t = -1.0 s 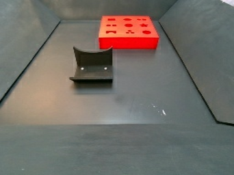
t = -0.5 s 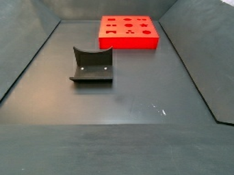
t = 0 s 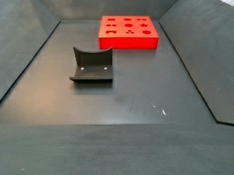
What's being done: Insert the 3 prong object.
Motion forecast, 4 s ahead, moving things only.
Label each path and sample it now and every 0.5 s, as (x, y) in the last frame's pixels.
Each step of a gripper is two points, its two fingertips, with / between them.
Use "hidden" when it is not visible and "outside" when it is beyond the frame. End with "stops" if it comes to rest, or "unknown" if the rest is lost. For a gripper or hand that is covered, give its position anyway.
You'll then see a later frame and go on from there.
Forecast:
brown three-prong peg: hidden hidden hidden (127, 4) (129, 9) (130, 15) (130, 19) (131, 21) (131, 29)
robot gripper: outside outside outside outside outside (126, 13)/(134, 11) (126, 17)/(134, 15) (127, 22)/(134, 20) (127, 29)/(134, 27)

